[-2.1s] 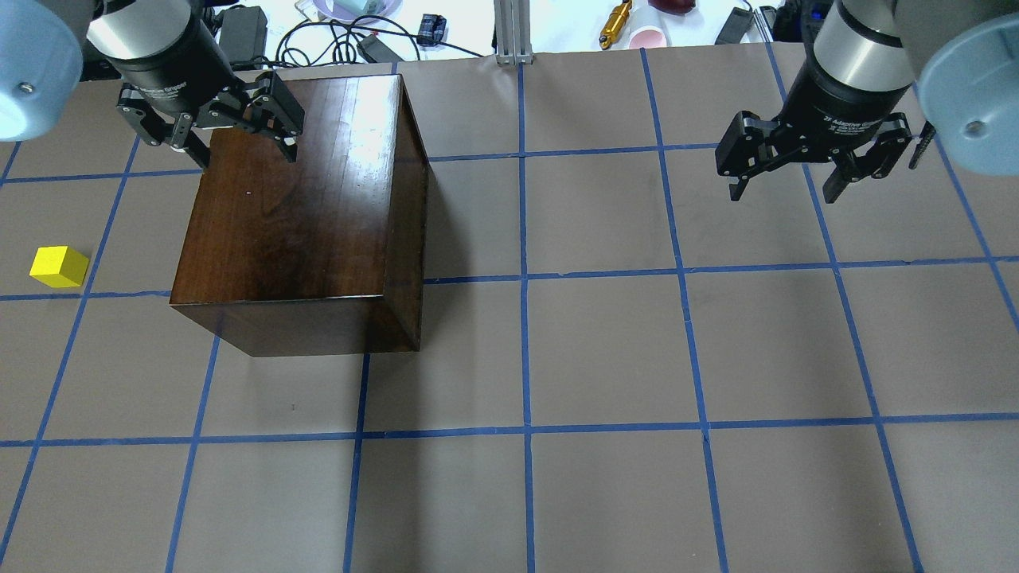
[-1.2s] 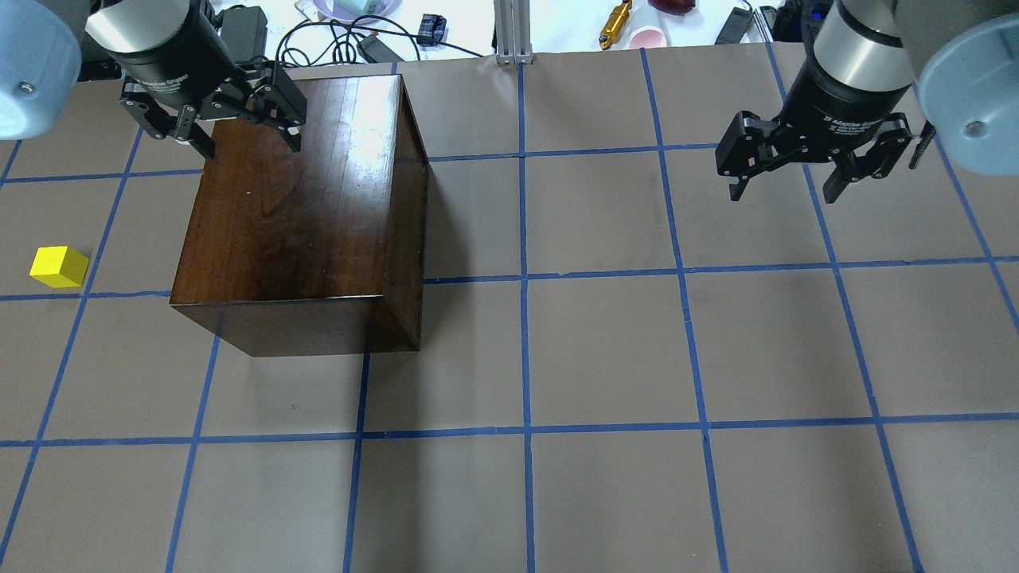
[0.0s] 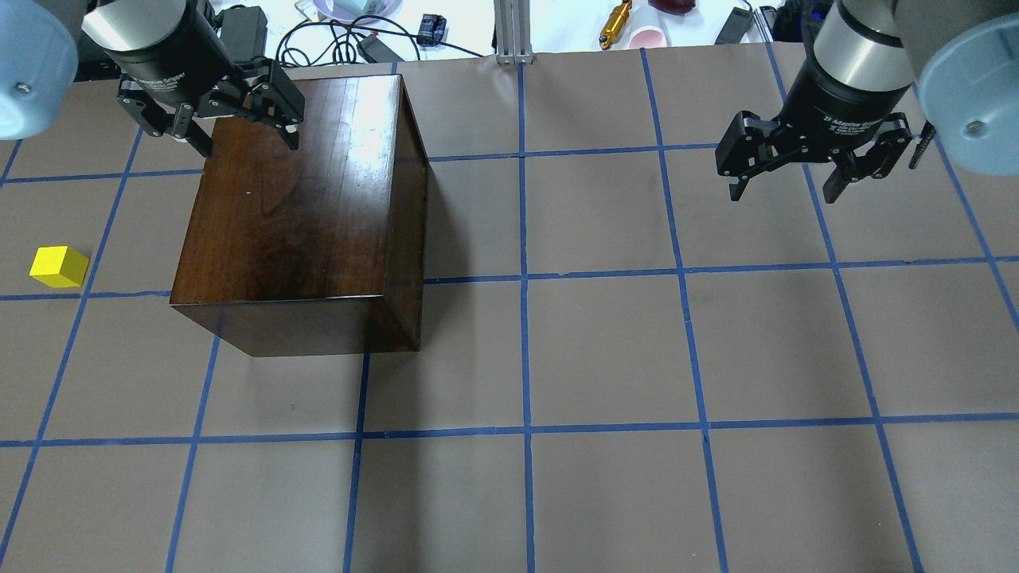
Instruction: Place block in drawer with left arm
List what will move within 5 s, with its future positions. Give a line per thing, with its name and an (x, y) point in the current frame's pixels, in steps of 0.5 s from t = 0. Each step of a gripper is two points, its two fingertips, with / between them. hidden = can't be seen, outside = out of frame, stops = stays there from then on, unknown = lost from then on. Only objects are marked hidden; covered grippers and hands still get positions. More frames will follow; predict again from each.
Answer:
robot's left gripper: (214, 149)/(294, 141) (210, 131)/(286, 124) (139, 139)/(211, 137) (89, 158)/(155, 159) (89, 178)/(146, 172) (114, 195)/(165, 185) (134, 203)/(181, 192) (145, 207)/(190, 196) (158, 211)/(200, 200) (164, 218)/(206, 207) (173, 224)/(213, 212)

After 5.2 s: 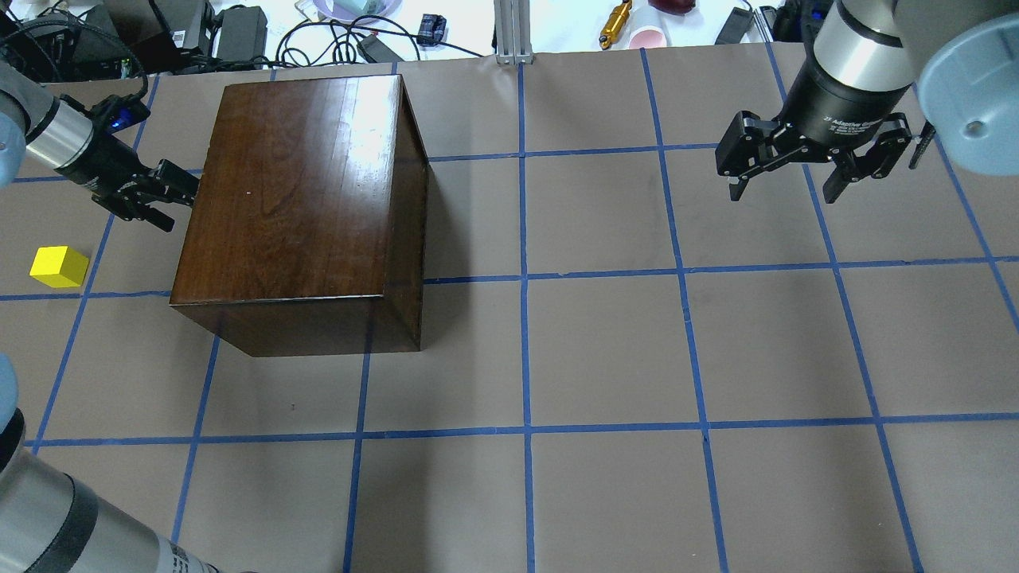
wooden drawer: hidden hidden hidden (221, 213) (212, 214) (202, 215) (194, 216) (187, 216) (184, 216) (180, 217) (175, 218)
robot's left gripper: (175, 226)/(215, 214) (181, 227)/(216, 217) (176, 223)/(212, 213) (171, 223)/(207, 213) (156, 227)/(193, 217) (145, 228)/(183, 220) (134, 229)/(173, 221) (121, 232)/(162, 225) (115, 231)/(157, 225) (109, 232)/(151, 227) (100, 234)/(143, 229)

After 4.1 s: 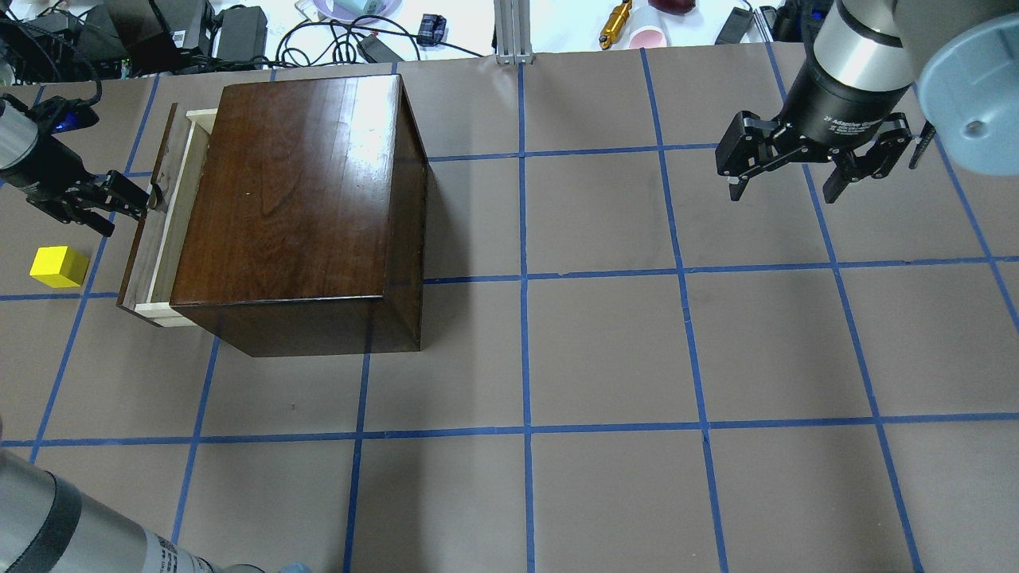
robot's left gripper: (114, 231)/(155, 225) (106, 233)/(148, 228) (100, 234)/(142, 229) (97, 234)/(140, 228) (89, 231)/(133, 227) (88, 230)/(132, 225) (85, 226)/(129, 222) (82, 226)/(127, 222) (71, 228)/(117, 225) (66, 224)/(113, 221) (32, 216)/(85, 215)

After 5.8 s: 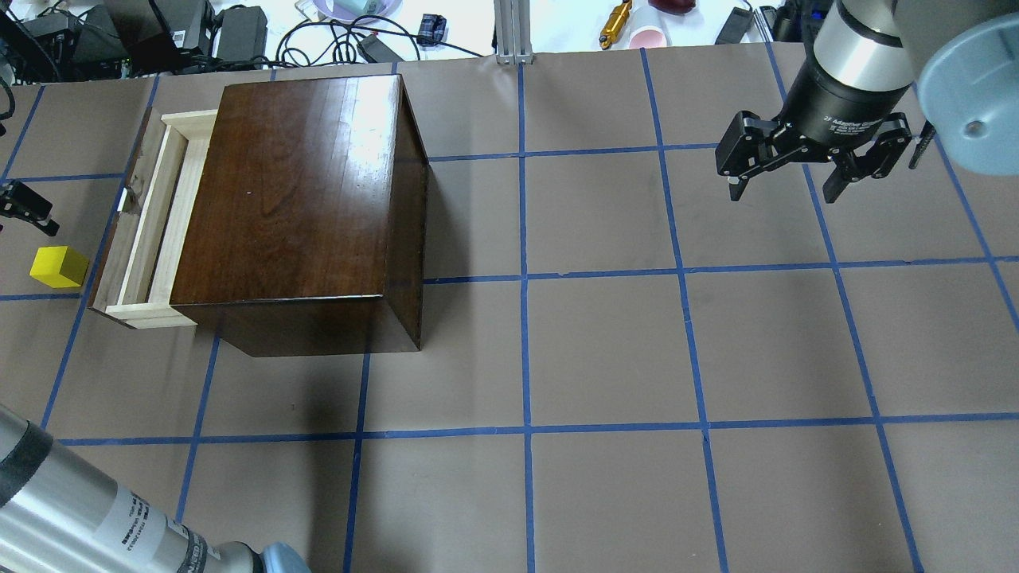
yellow block: (59, 267) (59, 267) (59, 267) (59, 267) (57, 267) (56, 266) (36, 254) (24, 232) (56, 201) (115, 183) (157, 194)
robot's left gripper: (1, 233)/(53, 232) (17, 247)/(67, 245) (22, 255)/(70, 255) (28, 262)/(75, 264) (35, 264)/(75, 267) (42, 265)/(69, 267) (21, 254)/(50, 256) (5, 232)/(37, 233) (37, 200)/(72, 199) (99, 178)/(136, 174) (144, 198)/(179, 193)

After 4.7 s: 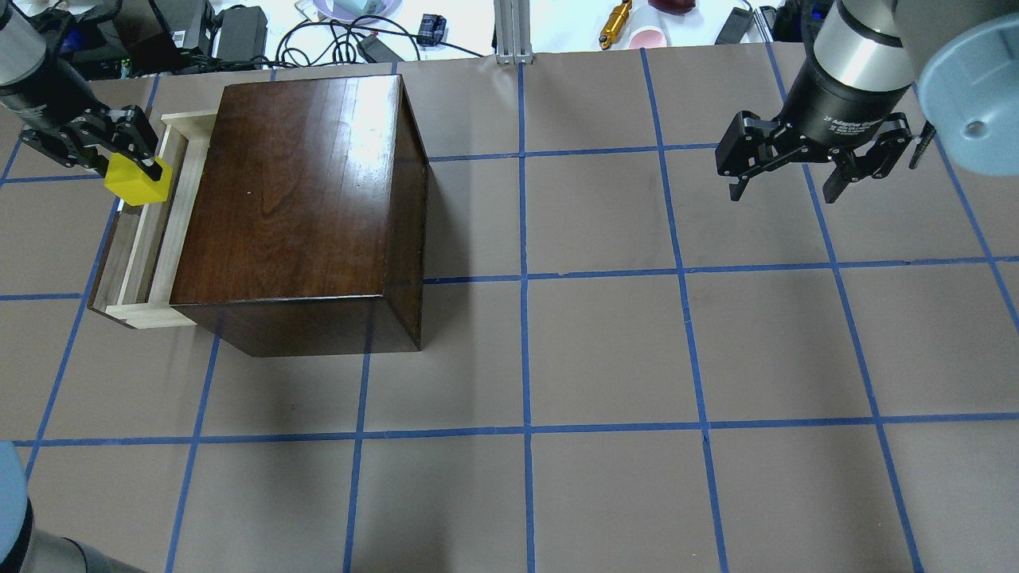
yellow block: (138, 178) (164, 201) (174, 215) stops
robot's left gripper: (121, 180)/(157, 176) (151, 205)/(185, 199) (153, 208)/(190, 202) (124, 198)/(184, 188) (90, 186)/(159, 175) (45, 183)/(124, 172) (70, 176)/(151, 167) (153, 176)/(235, 166) (203, 176)/(287, 167) (217, 169)/(301, 160) (219, 168)/(302, 159)

